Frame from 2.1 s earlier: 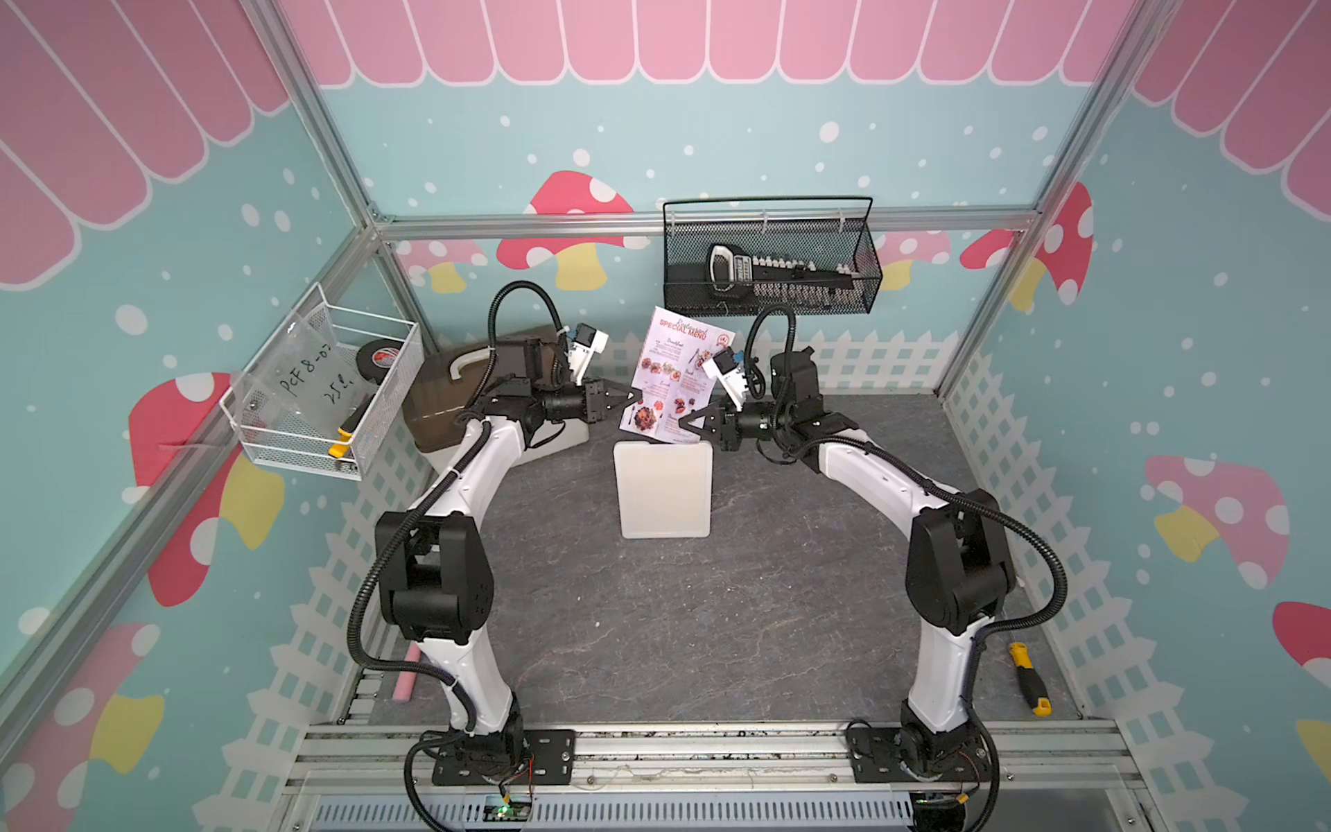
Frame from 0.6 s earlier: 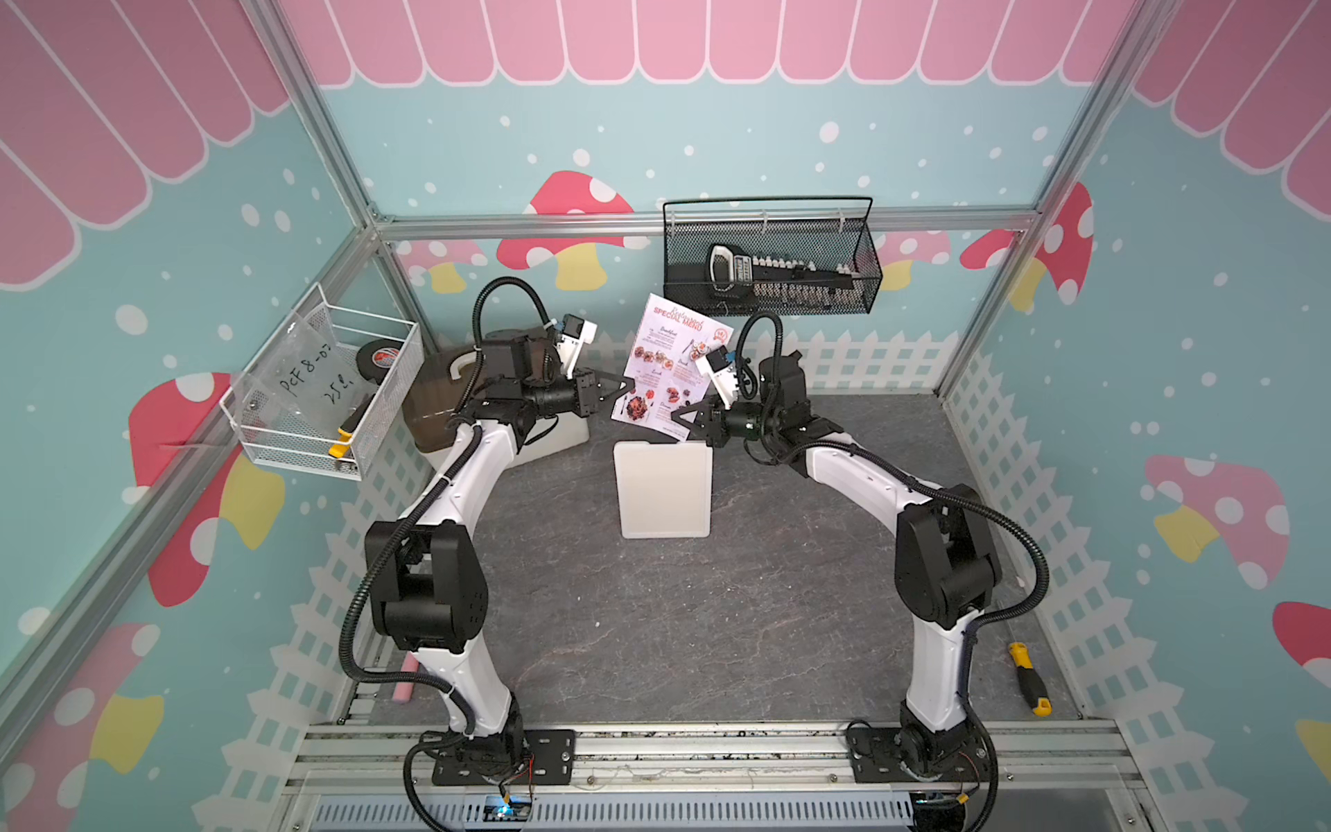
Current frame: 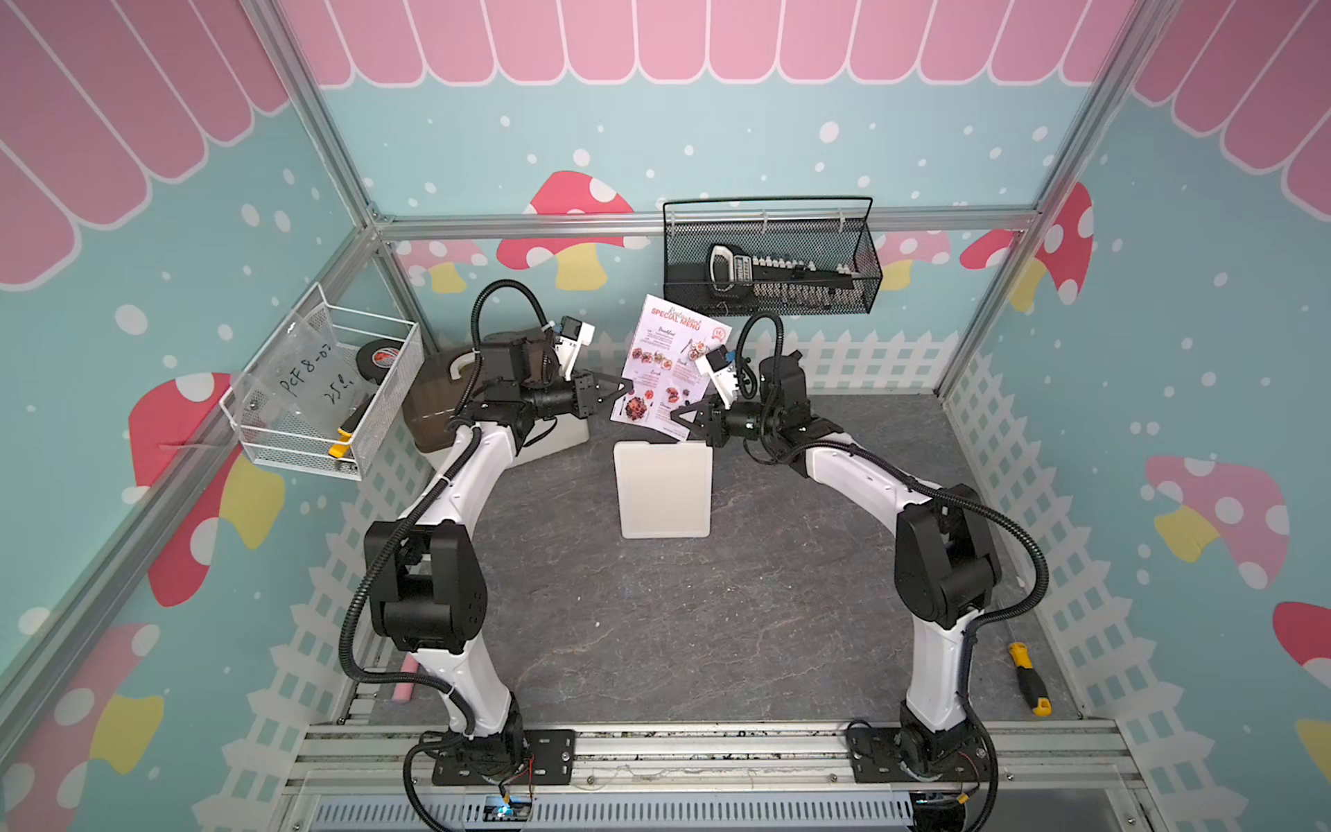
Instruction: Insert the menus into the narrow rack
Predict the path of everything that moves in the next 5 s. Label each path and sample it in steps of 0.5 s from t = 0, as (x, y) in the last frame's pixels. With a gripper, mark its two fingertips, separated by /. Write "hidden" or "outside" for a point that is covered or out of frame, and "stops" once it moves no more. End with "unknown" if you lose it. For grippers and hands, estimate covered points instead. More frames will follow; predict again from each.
robot's right gripper: (671, 415)/(672, 414) (668, 422)/(669, 421) (668, 420)/(673, 416) (680, 384)/(687, 378) (680, 372)/(683, 370) (679, 376)/(681, 374) stops

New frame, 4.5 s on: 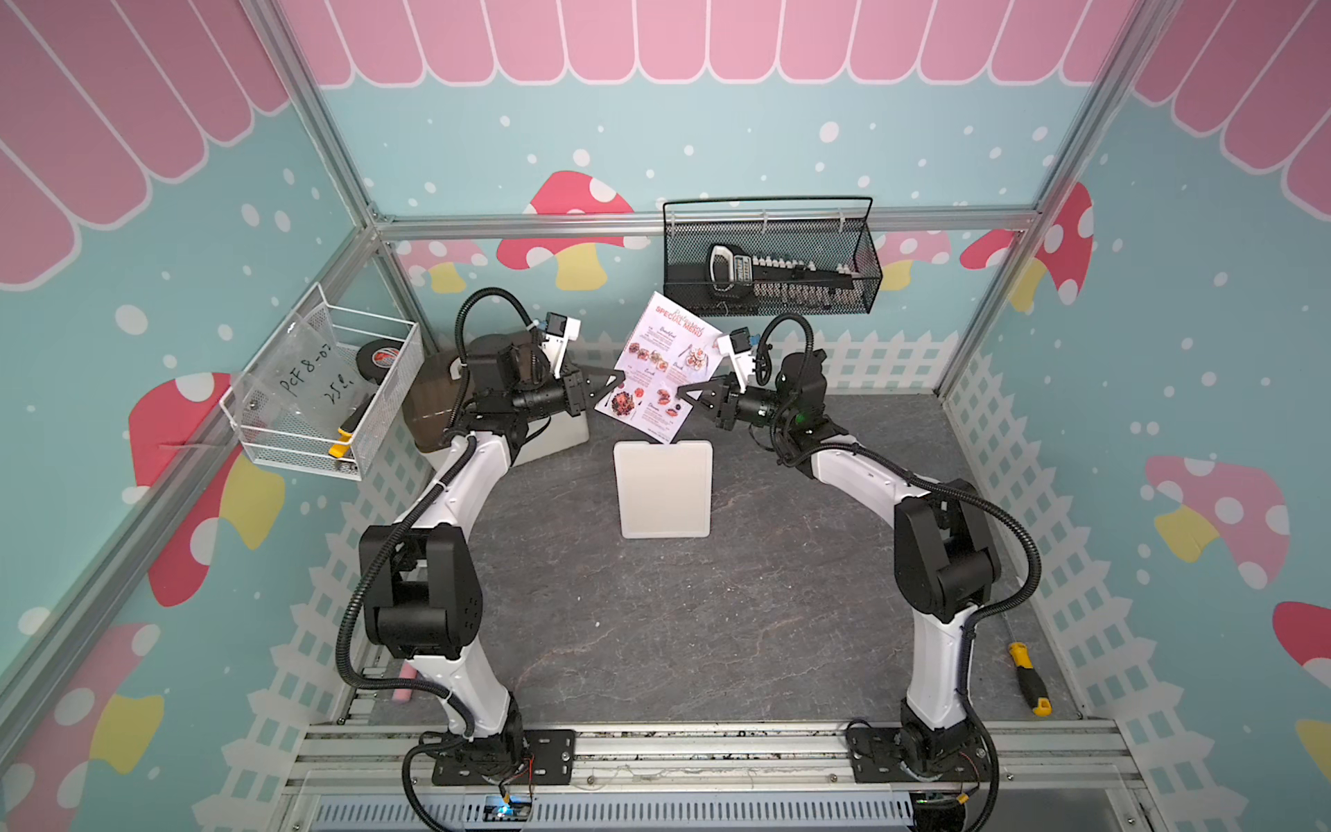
robot's left gripper: (622, 376)/(623, 376) (623, 376)/(623, 376) (623, 375)/(623, 375) (623, 378)/(624, 378) (624, 386)/(624, 386) (623, 385)/(624, 385) (623, 383)/(624, 383) (625, 388)/(625, 388) (627, 395)/(628, 395) stops
robot's right gripper: (678, 390)/(679, 388) (677, 383)/(678, 382) (676, 388)/(677, 386) (676, 393)/(677, 392) (677, 399)/(679, 398) (677, 400)/(679, 398) (678, 400)/(679, 399) (678, 402)/(679, 401) (681, 402)/(683, 401) (684, 416)/(685, 414) (687, 417)/(688, 416)

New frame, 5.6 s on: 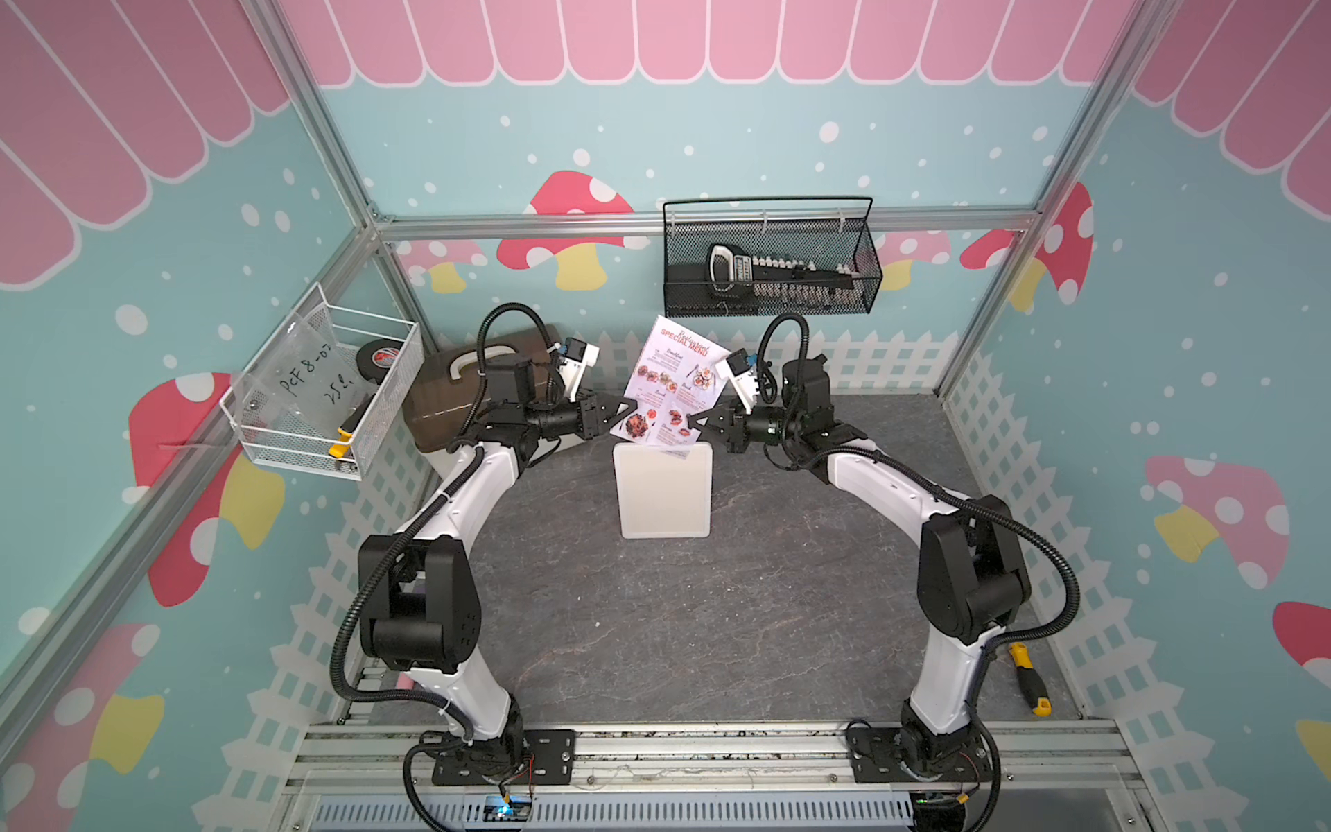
pink menu sheet: (672, 389) (669, 393) (670, 396) (673, 397) (674, 398) (674, 401) (674, 401) (672, 407) stops

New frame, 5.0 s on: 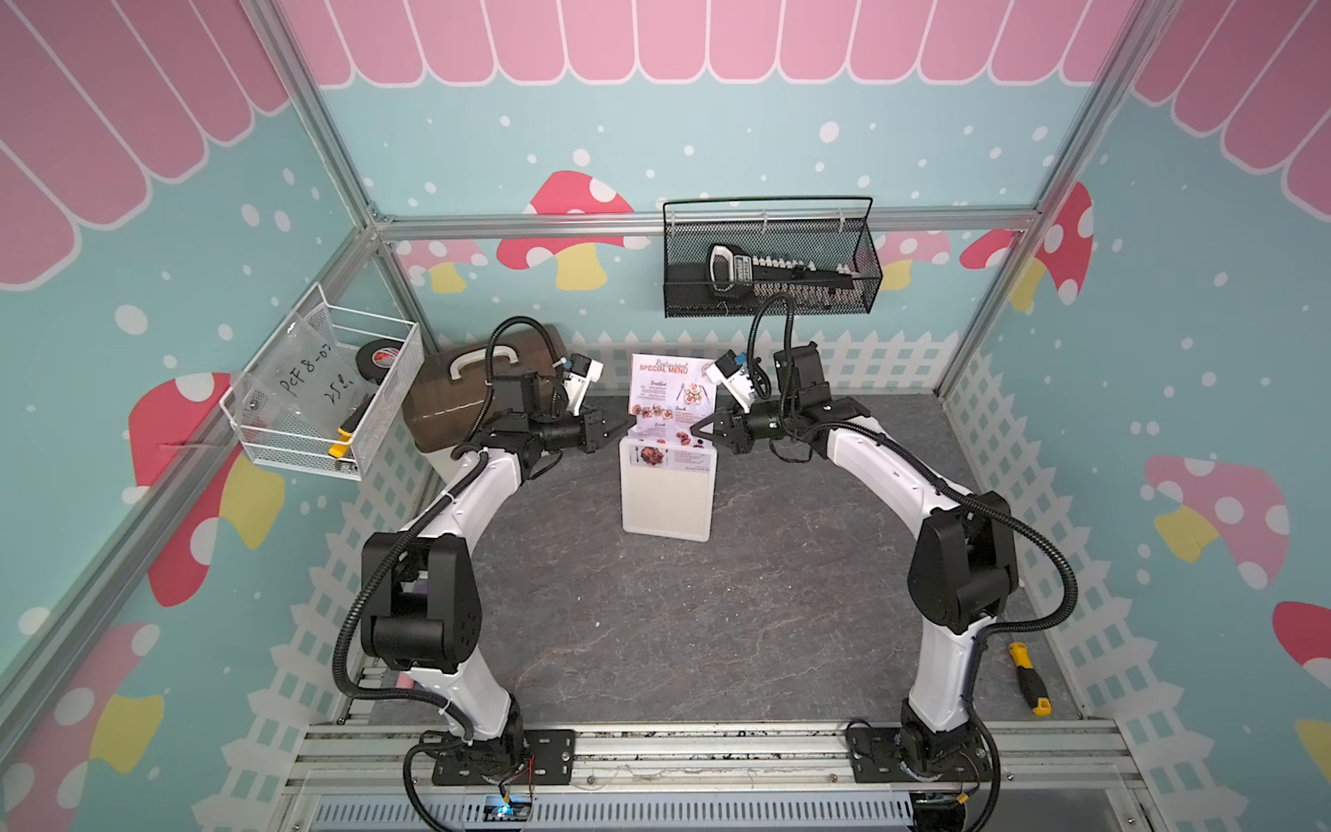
pink menu sheet: (672, 416) (670, 418) (668, 446) (668, 482) stops
robot's left gripper: (633, 420)/(634, 421) (630, 420)/(631, 420) (627, 419)/(633, 421) (627, 418)/(633, 420) (598, 410)/(614, 412) (524, 439)/(574, 430) (499, 473)/(551, 458) (490, 510)/(539, 494) (486, 506)/(536, 492) (510, 488)/(559, 482) (510, 491)/(559, 485)
robot's right gripper: (691, 430)/(692, 429) (689, 431)/(689, 430) (688, 436)/(691, 432) (690, 439)/(694, 434) (726, 419)/(735, 412) (797, 453)/(839, 447) (873, 476)/(928, 487) (880, 500)/(936, 509) (875, 501)/(929, 507) (852, 504)/(903, 501) (852, 503)/(902, 500)

